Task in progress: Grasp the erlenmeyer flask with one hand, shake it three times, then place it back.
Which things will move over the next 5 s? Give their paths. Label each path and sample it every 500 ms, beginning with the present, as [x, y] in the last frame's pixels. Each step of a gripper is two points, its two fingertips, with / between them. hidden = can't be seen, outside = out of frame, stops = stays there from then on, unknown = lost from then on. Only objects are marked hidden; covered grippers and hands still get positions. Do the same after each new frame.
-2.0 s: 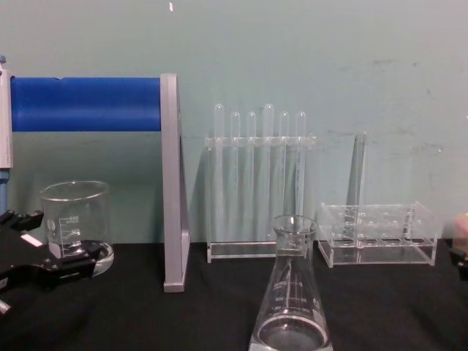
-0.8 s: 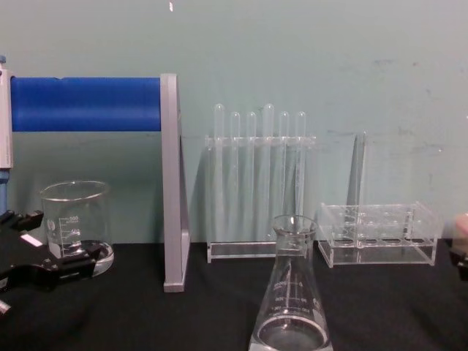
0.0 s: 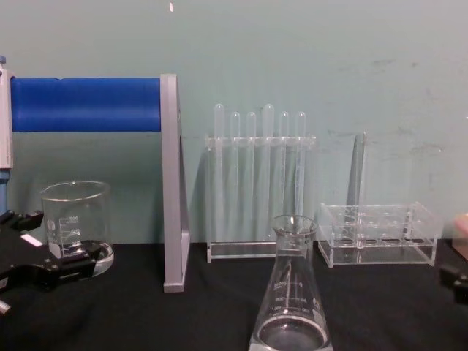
glass erlenmeyer flask: [292, 300] [292, 300] [292, 300] [292, 300] [292, 300] [292, 300] [292, 300] [299, 297] [305, 289] [325, 254] [335, 232]
robot's right gripper: [446, 270]/outside [385, 288]/[437, 256] [319, 288]/[370, 253] [279, 279]/[330, 246] [261, 260]/[312, 232] [257, 255]/[308, 229] [259, 254]/[305, 231] [271, 248]/[295, 235] [277, 243]/[300, 231] [299, 196]/[323, 186] [310, 176]/[334, 166]

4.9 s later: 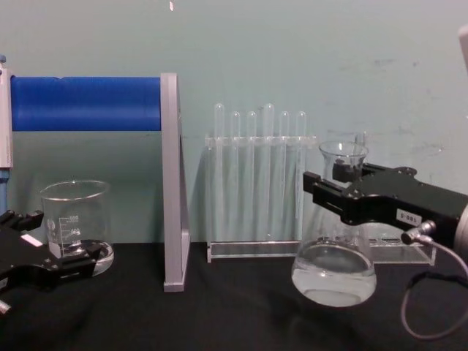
glass erlenmeyer flask: [337, 231] [326, 237] [280, 261] [252, 282] [289, 261] [353, 229] [380, 223] [333, 240] [287, 257] [257, 272] [291, 254]
robot's right gripper: [310, 176]/[334, 167] [298, 181]/[322, 171] [248, 199]/[273, 186] [215, 218]/[241, 203] [255, 201]/[280, 188] [327, 175]/[351, 166] [353, 171]/[377, 163] [309, 181]/[333, 172] [251, 198]/[276, 186] [217, 210]/[244, 196] [254, 198]/[279, 186]

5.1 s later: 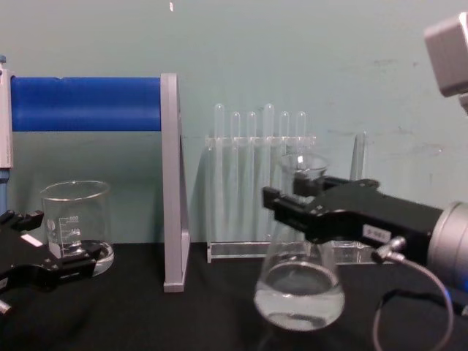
glass erlenmeyer flask: [301, 249] [364, 224] [390, 218] [347, 229] [287, 255] [308, 245] [335, 231] [384, 210] [393, 208] [358, 219] [344, 233]
robot's right gripper: [267, 192]/[292, 181] [335, 173]/[359, 164] [364, 168]/[388, 160] [322, 175]/[346, 166] [254, 195]/[279, 183] [232, 205]/[258, 191] [298, 179]/[323, 169] [358, 160]/[383, 152] [369, 159]/[393, 151] [332, 167]/[356, 158] [302, 176]/[327, 166]

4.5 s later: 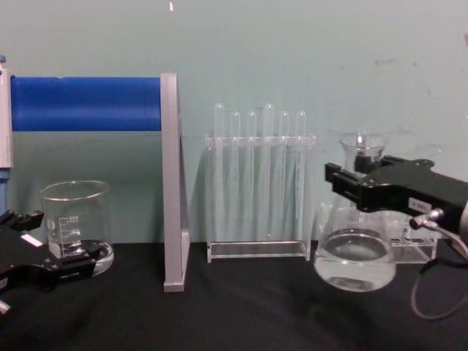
glass erlenmeyer flask: [358, 219] [344, 233] [330, 246] [324, 271] [318, 287] [316, 293] [315, 297] stops
robot's right gripper: [332, 167]/[356, 158] [302, 176]/[327, 166] [301, 191]/[326, 181] [294, 218]/[318, 208] [289, 235]/[312, 225] [286, 242]/[310, 232] [285, 247]/[309, 237] [285, 248]/[309, 237] [274, 254]/[320, 234] [271, 255]/[324, 233] [296, 266]/[348, 242]

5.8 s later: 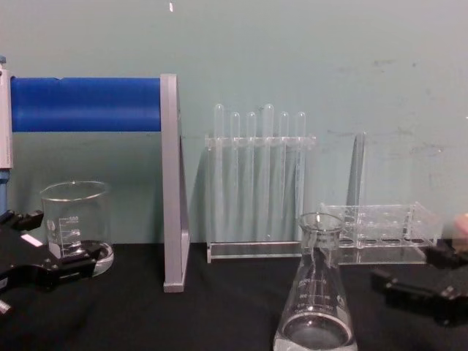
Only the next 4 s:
robot's right gripper: [378, 273]/[432, 249] [433, 230]/outside [430, 228]/outside stops

